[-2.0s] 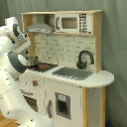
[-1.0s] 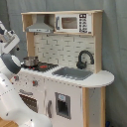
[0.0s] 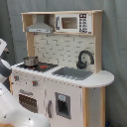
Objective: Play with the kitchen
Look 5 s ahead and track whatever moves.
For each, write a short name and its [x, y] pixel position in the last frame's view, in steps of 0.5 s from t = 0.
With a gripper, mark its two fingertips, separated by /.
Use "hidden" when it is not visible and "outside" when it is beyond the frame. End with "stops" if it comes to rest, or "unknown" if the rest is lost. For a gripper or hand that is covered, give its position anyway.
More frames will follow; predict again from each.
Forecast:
white robot gripper: [8, 52]/[5, 60] [6, 52]/[5, 61] [5, 52]/[5, 60] [2, 52]/[3, 60] outside outside outside outside outside outside [0, 65]/[4, 68]

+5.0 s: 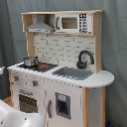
white robot gripper: [0, 65]/[4, 68] [0, 66]/[5, 69] [0, 67]/[7, 70] [1, 68]/[9, 71] [2, 69]/[10, 72] [4, 72]/[12, 75] [6, 75]/[14, 77] [10, 76]/[18, 79] [11, 77]/[19, 80] [13, 77]/[19, 80] [13, 77]/[19, 80]

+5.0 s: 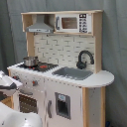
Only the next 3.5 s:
white robot gripper: [13, 77]/[19, 80] [14, 77]/[18, 79] [14, 76]/[18, 80] [15, 76]/[17, 80] [15, 76]/[16, 80] [15, 75]/[16, 81] [13, 74]/[14, 83] [10, 74]/[12, 83]

